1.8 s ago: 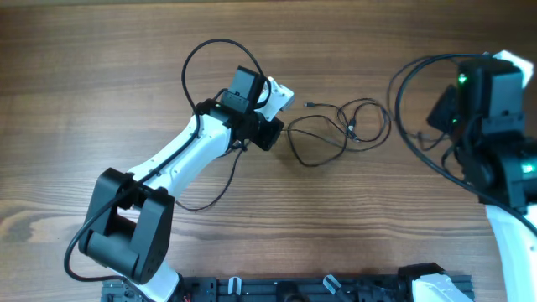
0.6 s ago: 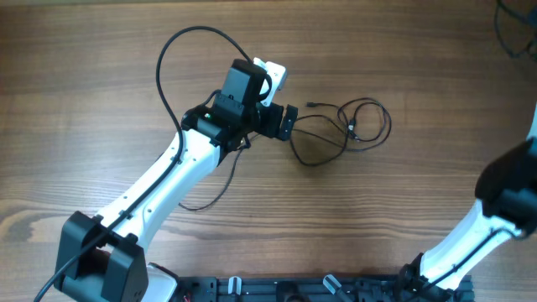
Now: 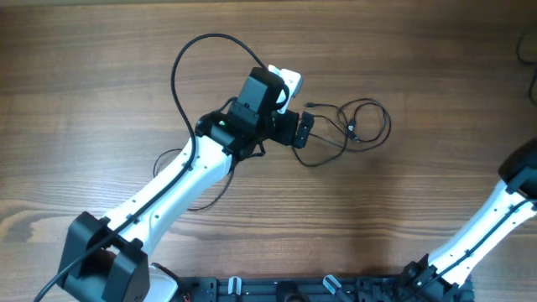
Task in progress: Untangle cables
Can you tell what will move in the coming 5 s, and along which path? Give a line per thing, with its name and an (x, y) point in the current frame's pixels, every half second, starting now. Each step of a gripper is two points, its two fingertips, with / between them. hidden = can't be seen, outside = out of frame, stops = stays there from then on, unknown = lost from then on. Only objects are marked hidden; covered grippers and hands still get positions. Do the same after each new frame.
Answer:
black cable with grey plug: (529, 64) (521, 63) (514, 62) stops
long thin black cable: (273, 149) (273, 149) (273, 149) (273, 149) (273, 149) (273, 149) (273, 149) (273, 149) (273, 149) (287, 131) (379, 105)
black cable with silver tips: (336, 133) (336, 133) (336, 133) (336, 133) (336, 133) (336, 133) (336, 133) (336, 133) (336, 133) (335, 135) (345, 142)
robot's left gripper: (276, 109)/(313, 125) (278, 115)/(315, 131) (275, 121)/(312, 137) (252, 94)/(293, 108) (175, 98)/(217, 89) (172, 101)/(214, 92) (173, 99)/(217, 96) (179, 100)/(223, 105) (179, 102)/(223, 107) (179, 107)/(222, 112) (183, 108)/(225, 114)
robot's right gripper: outside outside outside (527, 29)/outside (335, 61)/(384, 54) (368, 111)/(422, 104) (321, 153)/(360, 144) (296, 139)/(327, 123) (305, 139)/(325, 129) (333, 95)/(334, 95) (464, 70)/(464, 70)

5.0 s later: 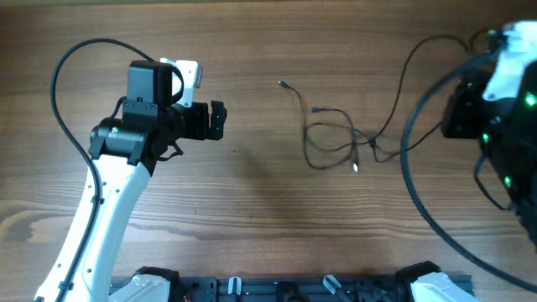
long thin black cable: (379, 105) (354, 115) (329, 126) (319, 130) (319, 130) (320, 127) (320, 127) (320, 126) (319, 123) (318, 120) (317, 117)
black cable with silver tips: (345, 142) (349, 149) (353, 156) stops
robot's left gripper: (183, 108)/(225, 114) (184, 111)/(226, 116) (184, 113)/(226, 119) (183, 115)/(226, 120) (183, 115)/(226, 120) (183, 116)/(226, 121) (183, 116)/(226, 121) (183, 116)/(226, 121) (183, 116)/(226, 122) (186, 117)/(228, 123) (189, 117)/(230, 123)
robot's right gripper: (464, 70)/(464, 70) (300, 38)/(300, 38) (322, 82)/(327, 81) (337, 135)/(354, 138) (330, 128)/(351, 134) (318, 124)/(341, 131) (331, 122)/(358, 125) (326, 125)/(356, 136) (311, 124)/(344, 137) (302, 120)/(336, 129) (309, 131)/(345, 126)

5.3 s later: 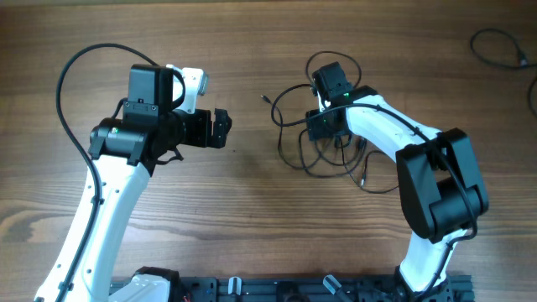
long thin black cable: (317, 117) (313, 114) (311, 111) (310, 109) (309, 109) (331, 109) (416, 137) (504, 168) (524, 164) (528, 152) (524, 155)
robot's right gripper: (312, 131)/(336, 127) (321, 127)/(323, 126) (318, 124)/(322, 124) (317, 122)/(320, 122) (320, 113)/(320, 113) (340, 107)/(340, 107) (443, 111)/(443, 111) outside outside outside outside

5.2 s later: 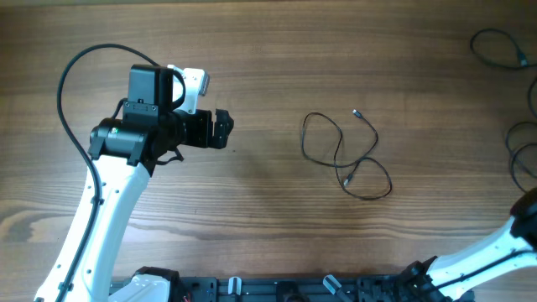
robot's left gripper: (192, 117)/(232, 124) (192, 109)/(233, 116) (177, 104)/(221, 110) (175, 104)/(219, 109) (175, 104)/(219, 109) (178, 104)/(222, 109) stops
robot's right gripper: outside outside (444, 82)/(487, 103) (405, 134)/(449, 149) (348, 163)/(386, 164) (323, 177)/(359, 169) (338, 171)/(377, 167) (328, 170)/(367, 162) (337, 172)/(376, 167) (337, 167)/(376, 169) (339, 166)/(370, 173)

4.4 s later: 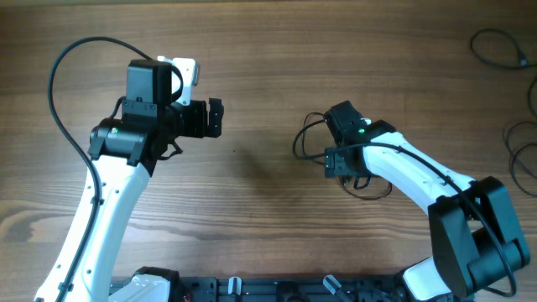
black cable with silver tips: (346, 155) (345, 154) (345, 152) (345, 151) (380, 136) (416, 122) (451, 107) (515, 126) (533, 170) hidden (534, 222)
robot's right gripper: (337, 168)/(376, 168) (339, 168)/(374, 175) (338, 166)/(352, 170) (344, 166)/(344, 166) (361, 163)/(361, 163) (385, 152)/(385, 152) (465, 99)/(465, 99) outside outside outside outside

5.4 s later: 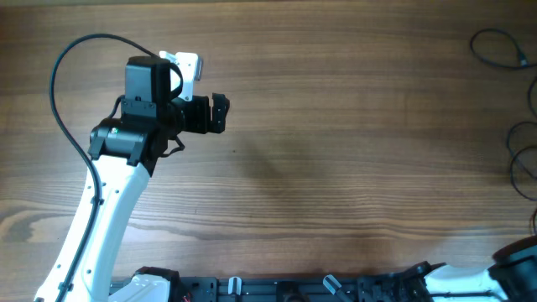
robot's left gripper: (185, 98)/(228, 104) (169, 89)/(214, 90) (164, 78)/(210, 74) (173, 84)/(216, 82) (166, 91)/(209, 88) (164, 92)/(208, 90) (164, 89)/(208, 87) (164, 90)/(208, 87) (164, 89)/(208, 87) (164, 89)/(208, 87) (153, 119)/(199, 116)
robot's right gripper: outside (480, 68)/(521, 95) (370, 80)/(414, 85) (336, 93)/(377, 92) (345, 93)/(386, 91) stops

